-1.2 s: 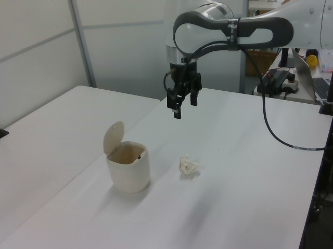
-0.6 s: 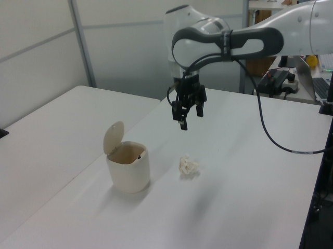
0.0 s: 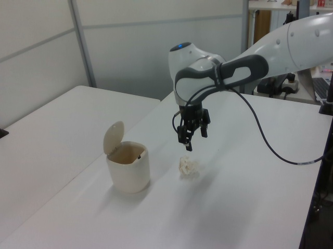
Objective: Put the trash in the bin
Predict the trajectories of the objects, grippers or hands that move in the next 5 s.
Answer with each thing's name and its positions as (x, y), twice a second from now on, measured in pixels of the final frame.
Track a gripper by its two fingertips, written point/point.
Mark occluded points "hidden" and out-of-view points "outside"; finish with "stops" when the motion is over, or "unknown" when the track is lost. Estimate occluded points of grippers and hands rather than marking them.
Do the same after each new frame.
crumpled white paper: (188, 166) (188, 166) (188, 166) (187, 160) (178, 134) (159, 126) (145, 123) hidden hidden hidden hidden
gripper: (205, 137)/(190, 150) (200, 151)/(187, 164) (195, 159)/(184, 171) (189, 159)/(185, 163) (179, 130)/(177, 132) (159, 123)/(158, 124) (138, 130)/(136, 131) (136, 137)/(129, 143) (149, 136)/(137, 147) (188, 112)/(178, 126) (196, 99)/(185, 115)

